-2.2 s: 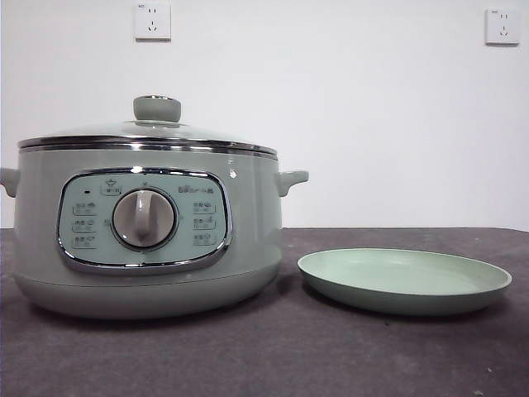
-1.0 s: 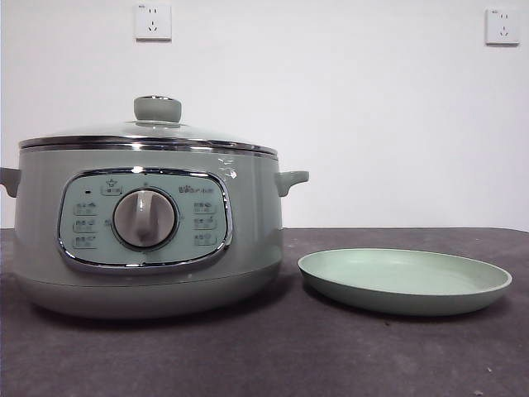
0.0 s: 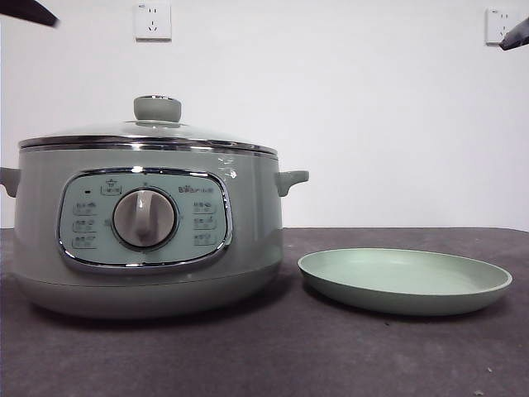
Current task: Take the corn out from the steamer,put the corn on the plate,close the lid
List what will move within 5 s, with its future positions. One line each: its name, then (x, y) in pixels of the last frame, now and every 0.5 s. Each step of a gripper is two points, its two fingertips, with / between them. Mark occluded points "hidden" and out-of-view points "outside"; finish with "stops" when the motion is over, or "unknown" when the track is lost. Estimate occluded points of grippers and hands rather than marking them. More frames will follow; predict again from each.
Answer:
glass lid with knob: (148, 130) (148, 130) (148, 130) (149, 123) (137, 86) (95, 0) hidden hidden hidden hidden hidden
yellow corn cob: hidden hidden hidden hidden hidden hidden hidden hidden hidden (210, 116) (268, 89)
left gripper: (57, 23)/(93, 0) (115, 68)/(160, 46) (139, 113)/(181, 99) (141, 109)/(183, 104) (144, 93)/(183, 97) outside outside outside outside outside outside
right gripper: (499, 45)/(503, 49) (499, 45)/(503, 49) (499, 45)/(503, 49) (485, 42)/(489, 47) (416, 35)/(433, 53) (234, 39)/(293, 93) (150, 118)/(217, 144) (134, 193)/(198, 203) (144, 218)/(184, 220) (170, 171)/(197, 166) (243, 98)/(272, 89)

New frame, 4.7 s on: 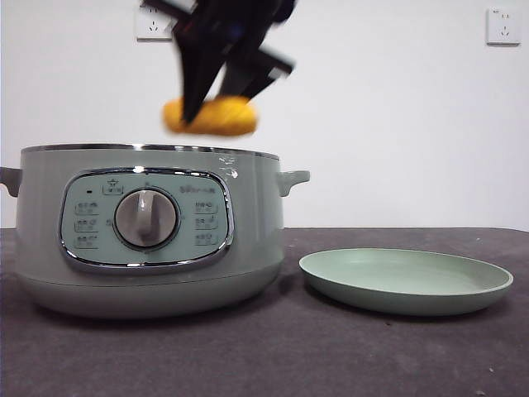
glass lid with knob: hidden (93, 0) (98, 0) (101, 0) (101, 0) (102, 0) (107, 11) (119, 50) (135, 92) (145, 122) (148, 130)
yellow corn cob: (210, 116) (320, 65) (405, 80) (414, 174) (397, 246) (406, 269) stops
left gripper: outside outside outside outside outside outside outside outside (123, 72)/(164, 66) (138, 108)/(178, 102) (139, 118)/(181, 113)
right gripper: (187, 123)/(215, 116) (293, 76)/(322, 65) (377, 95)/(400, 80) (387, 186)/(411, 175) (371, 254)/(398, 244) (375, 277)/(412, 268) (366, 240)/(425, 240) (380, 127)/(438, 138) (407, 50)/(466, 67) (427, 32)/(488, 50) (427, 32)/(489, 51)

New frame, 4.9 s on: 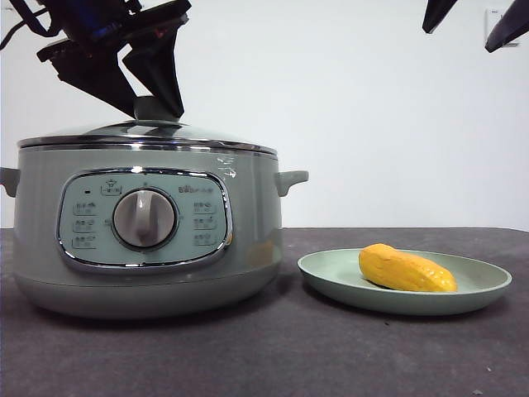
left gripper: (141, 120)/(181, 116) (128, 106)/(182, 95) outside outside outside outside outside outside outside outside outside
right gripper: (427, 32)/(488, 50) (429, 33)/(490, 52) (464, 30)/(521, 47) (501, 71)/(527, 86) (517, 91)/(527, 103) (522, 96)/(527, 108) (522, 96)/(527, 108) (522, 96)/(527, 108) (525, 101)/(527, 112) (525, 101)/(527, 112) outside

